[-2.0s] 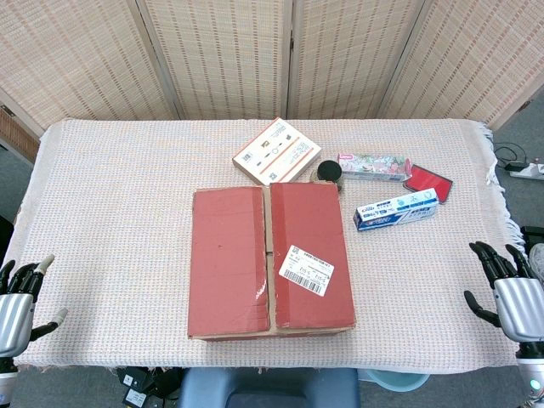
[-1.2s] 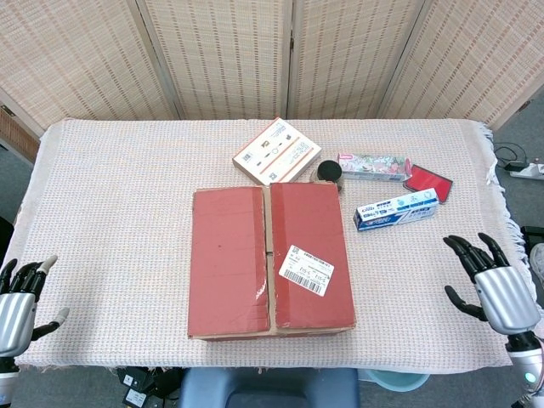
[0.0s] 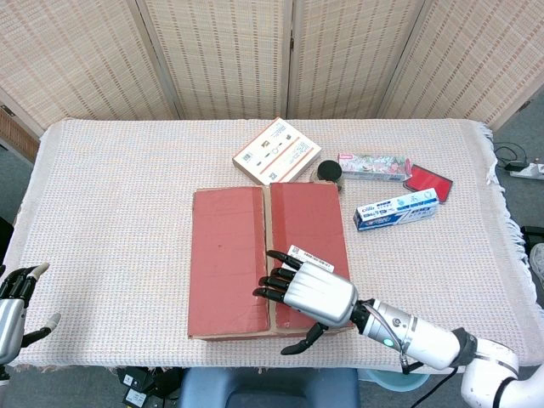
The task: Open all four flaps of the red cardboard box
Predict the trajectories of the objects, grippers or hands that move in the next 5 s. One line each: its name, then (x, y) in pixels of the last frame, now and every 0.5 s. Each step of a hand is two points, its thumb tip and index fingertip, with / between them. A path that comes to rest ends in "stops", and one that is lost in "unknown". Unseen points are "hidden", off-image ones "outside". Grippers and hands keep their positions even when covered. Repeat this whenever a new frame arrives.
red cardboard box: (270, 262) (270, 262) (270, 262) (271, 260) (275, 259) (308, 258) (293, 261) (291, 262) (291, 262) (290, 262) (286, 264)
left robot hand: (59, 315)/(48, 264) (57, 317)/(43, 266) (59, 315)/(46, 264) (60, 310)/(47, 259) (62, 294)/(52, 241) (105, 278)/(107, 224) (184, 303)/(197, 246) (241, 333)/(270, 282) (265, 334)/(284, 287) (266, 331)/(276, 285) (252, 330)/(261, 282)
right robot hand: (281, 353)/(253, 293) (264, 348)/(244, 295) (266, 338)/(257, 290) (277, 328)/(274, 280) (329, 317)/(337, 269) (396, 309)/(411, 271) (414, 304)/(429, 270) (420, 300)/(436, 268) (426, 297)/(442, 268) (428, 296)/(445, 268) (433, 295)/(449, 267)

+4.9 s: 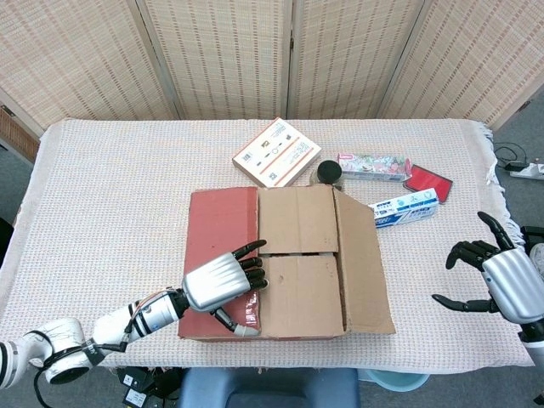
red cardboard box: (286, 264) (286, 264) (275, 262) (251, 262) (268, 266) (266, 266) (266, 266) (266, 266) (266, 262) (266, 248) (266, 243)
left robot hand: (258, 332)/(267, 285) (228, 322)/(236, 270) (180, 299)/(189, 250) (146, 272)/(151, 232) (147, 268)/(141, 219) (142, 280)/(139, 229) (141, 284)/(139, 231) (139, 284)/(136, 232) (136, 286)/(133, 233) (150, 291)/(152, 238) (175, 290)/(179, 239)
right robot hand: (432, 296)/(448, 268) (438, 294)/(454, 265) (438, 291)/(454, 262) (426, 290)/(437, 256) (387, 287)/(374, 224) (340, 266)/(316, 206) (314, 257)/(289, 204) (312, 233)/(292, 173) (328, 189)/(319, 124) (343, 161)/(342, 93) (361, 172)/(362, 103)

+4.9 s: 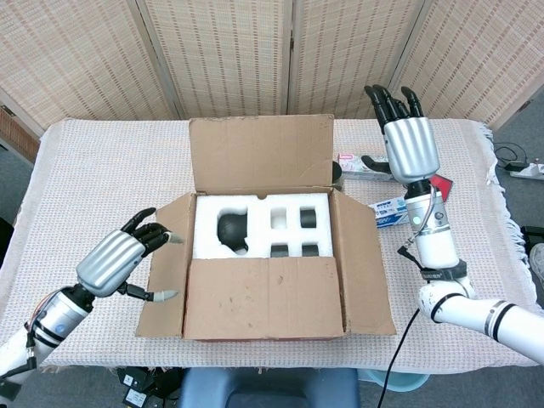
red cardboard box: (266, 241) (266, 253) (266, 258) (266, 258) (266, 258) (266, 258) (267, 260) (265, 272) (265, 280) stops
left robot hand: (178, 293)/(183, 241) (164, 276)/(165, 228) (148, 269)/(146, 224) (139, 267)/(137, 226) (133, 266)/(133, 229) (132, 264)/(132, 229) (130, 263)/(130, 225) (126, 261)/(126, 224) (115, 257)/(111, 219) (96, 266)/(82, 219) (82, 288)/(59, 236)
right robot hand: (362, 158)/(366, 88) (357, 230)/(345, 163) (343, 286)/(321, 222) (324, 301)/(303, 240) (303, 299)/(286, 245) (311, 301)/(291, 247) (359, 322)/(301, 274) (386, 370)/(308, 323) (385, 345)/(333, 280) (412, 308)/(406, 242) (442, 292)/(462, 230)

